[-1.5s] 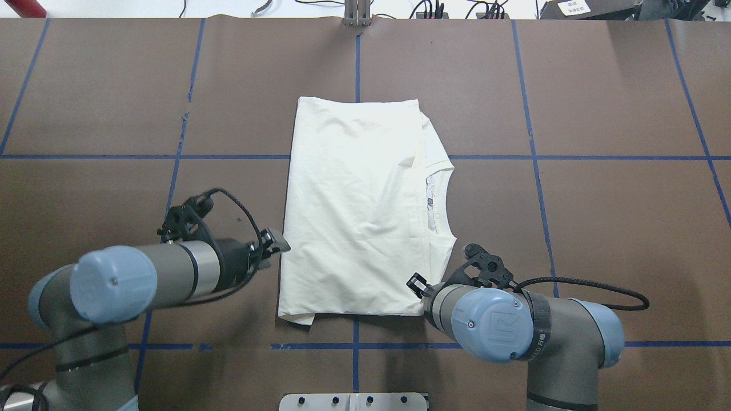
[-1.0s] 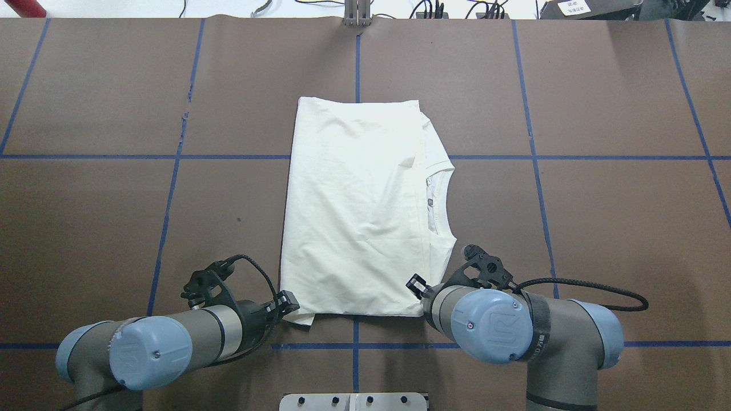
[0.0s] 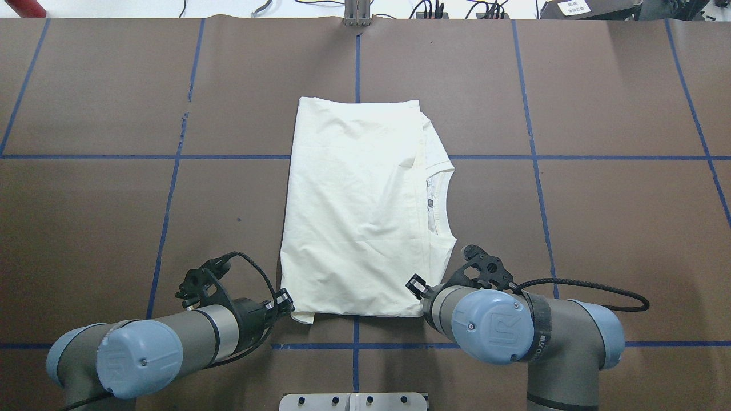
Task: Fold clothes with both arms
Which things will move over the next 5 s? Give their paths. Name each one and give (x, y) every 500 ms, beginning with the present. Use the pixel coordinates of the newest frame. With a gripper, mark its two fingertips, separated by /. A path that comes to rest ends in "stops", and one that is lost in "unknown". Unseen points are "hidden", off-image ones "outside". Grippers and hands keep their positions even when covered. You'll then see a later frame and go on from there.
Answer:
white T-shirt: (362, 208) (360, 209) (357, 210) (358, 205) (360, 196) (357, 190) (353, 182) (352, 173) stops
robot's left gripper: (289, 307)/(291, 306) (305, 343)/(307, 341) (301, 314)/(303, 313) (284, 221)/(286, 219) (283, 180)/(285, 179) (285, 160)/(287, 159) (288, 135)/(290, 134) (281, 110)/(291, 106) (265, 124)/(266, 123) (275, 157)/(276, 157) (284, 175)/(284, 175)
robot's right gripper: (426, 299)/(427, 301) (432, 313)/(433, 314) (427, 276)/(429, 277) (425, 209)/(426, 210) (418, 183)/(419, 184) (408, 173)/(409, 174) (405, 168)/(406, 169) (411, 164)/(412, 165) stops

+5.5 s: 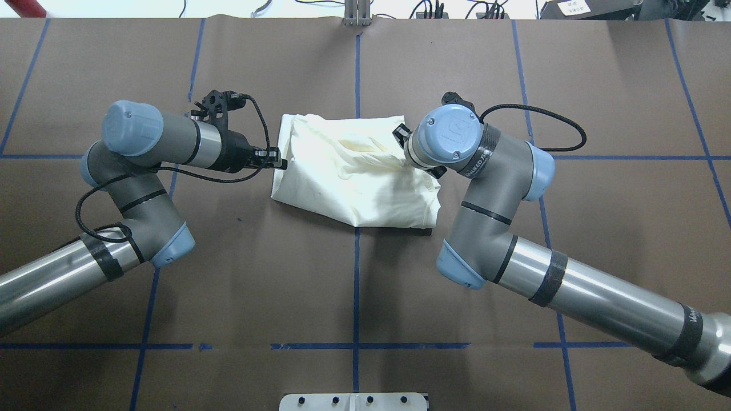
robot's left gripper: (286, 166)/(286, 166) (286, 162)/(286, 162) (287, 172)/(287, 172) (290, 174)/(290, 174) (293, 189)/(293, 189) (285, 222)/(285, 222) (280, 236)/(280, 236) (304, 216)/(304, 216) (309, 202)/(309, 202) (304, 197)/(304, 197) (293, 196)/(293, 196)

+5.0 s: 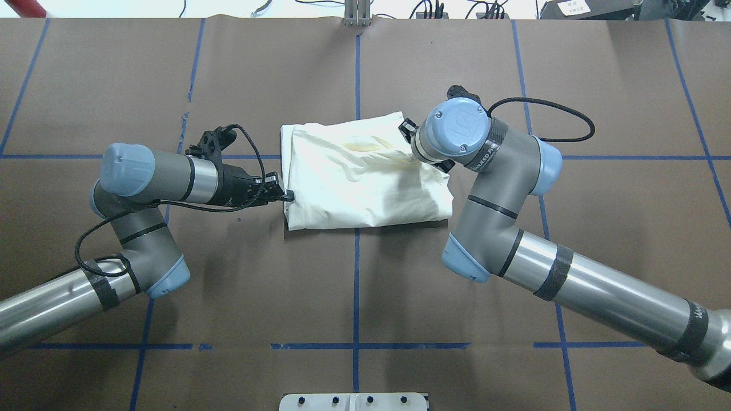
robot's left gripper: (294, 197)/(294, 197) (276, 180)/(277, 180) (241, 148)/(241, 148) (159, 118)/(159, 118) (37, 79)/(37, 79) outside outside outside outside outside outside
robot's right gripper: (418, 149)/(421, 152) (431, 118)/(456, 139) (495, 114)/(532, 139) (590, 133)/(633, 147) (712, 118)/outside outside outside outside outside outside outside

